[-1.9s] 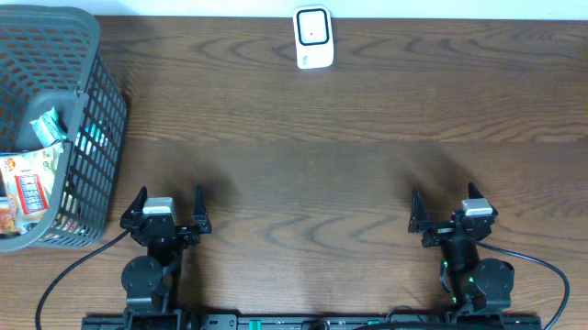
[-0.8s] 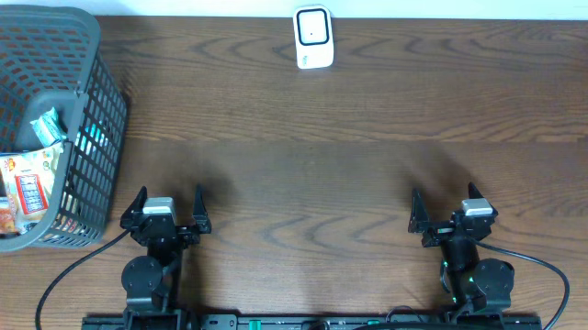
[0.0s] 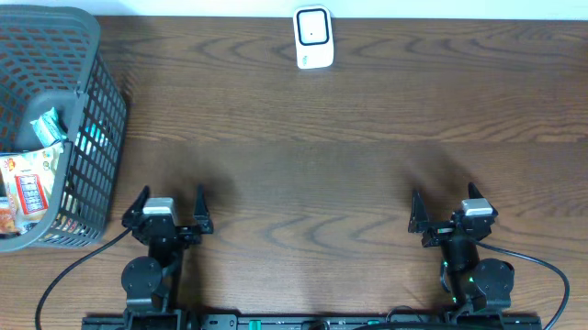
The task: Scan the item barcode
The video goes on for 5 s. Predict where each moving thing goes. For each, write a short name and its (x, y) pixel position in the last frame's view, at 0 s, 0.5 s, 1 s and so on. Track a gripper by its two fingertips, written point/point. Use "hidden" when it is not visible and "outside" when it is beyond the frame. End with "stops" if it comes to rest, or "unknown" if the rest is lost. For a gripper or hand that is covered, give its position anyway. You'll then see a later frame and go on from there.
yellow snack bag: (29, 186) (29, 186) (29, 186) (29, 186) (29, 186) (29, 186) hidden hidden hidden hidden (81, 31)
left gripper: (148, 185)/(200, 183) (146, 169)/(210, 186) (96, 57)/(186, 78) outside outside (10, 90)/(31, 106) (23, 120)/(44, 129) (36, 150)/(56, 151) (30, 114)/(49, 117) (19, 62)/(37, 70) (43, 30)/(59, 40)

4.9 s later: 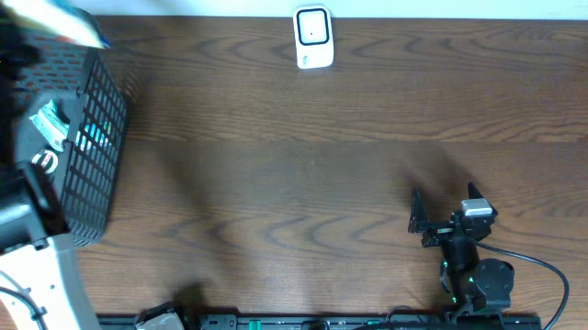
yellow snack bag: (55, 18) (185, 80) (280, 125) (305, 137) stops
left gripper: (11, 20)/(28, 31) (172, 69)/(184, 76) (280, 106)/(292, 109) (229, 71)/(264, 73) (83, 35)/(134, 40) (8, 100)/(29, 115) (33, 123)/(53, 144) (33, 161)/(49, 174) (18, 184)/(39, 195) (7, 196)/(32, 205) (5, 200)/(26, 207)

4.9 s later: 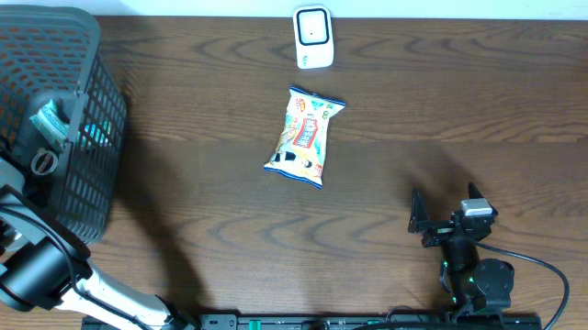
small orange packet: hidden hidden hidden (151, 51) (237, 91) (267, 130) stops
left gripper: (5, 200)/(26, 207) outside outside (139, 47)/(157, 66) (233, 81)/(238, 103) (258, 114)/(257, 139) (159, 88)/(168, 110) (60, 62)/(79, 80) (17, 60)/(40, 76) (38, 87)/(58, 103) (59, 115)/(77, 129)

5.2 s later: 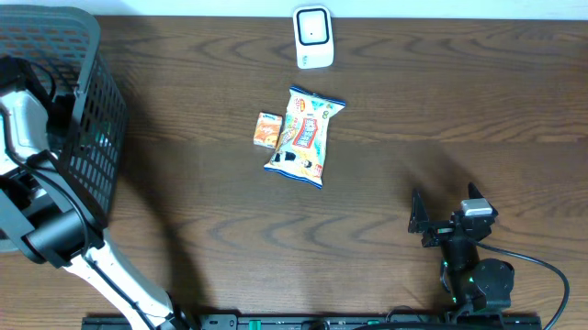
small teal tissue pack: (90, 138) hidden hidden hidden (273, 72) (316, 116) (345, 144) stops
left gripper: (66, 124)/(83, 138) (60, 111)/(75, 127) (106, 95)/(117, 115) (188, 77)/(192, 103) (269, 60)/(266, 90) (318, 101)/(313, 126) (331, 114)/(326, 138) (233, 46)/(238, 75) (70, 7)/(88, 35) (7, 62)/(29, 78) (44, 84)/(62, 101)

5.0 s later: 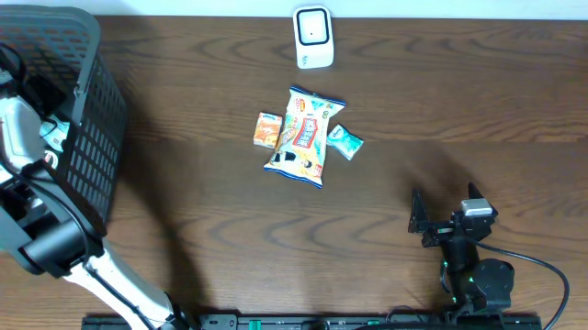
mint green wipes pouch: (50, 126) (50, 126) (48, 108) (44, 62) (139, 45) (305, 63) (336, 72) (336, 84) (355, 109) (374, 122) (382, 127)
left gripper: (44, 84)/(62, 101) (46, 110)/(64, 124) (42, 97)/(57, 111) (29, 57)/(44, 77) (124, 38)/(132, 63) (302, 50)/(299, 75) (336, 59)/(334, 82) (337, 71)/(334, 93) (357, 93)/(354, 115) (351, 74)/(347, 103) (211, 26)/(220, 49)

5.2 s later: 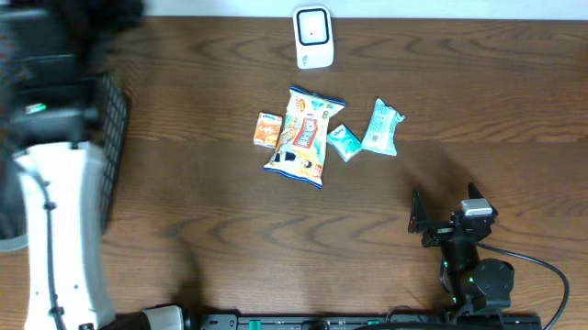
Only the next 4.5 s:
left gripper: (119, 0)/(138, 16) (2, 73)/(24, 86) (28, 103)/(52, 117) (32, 122)/(55, 133) (37, 142)/(58, 149) (39, 148)/(60, 154) (40, 153)/(59, 159) outside outside outside

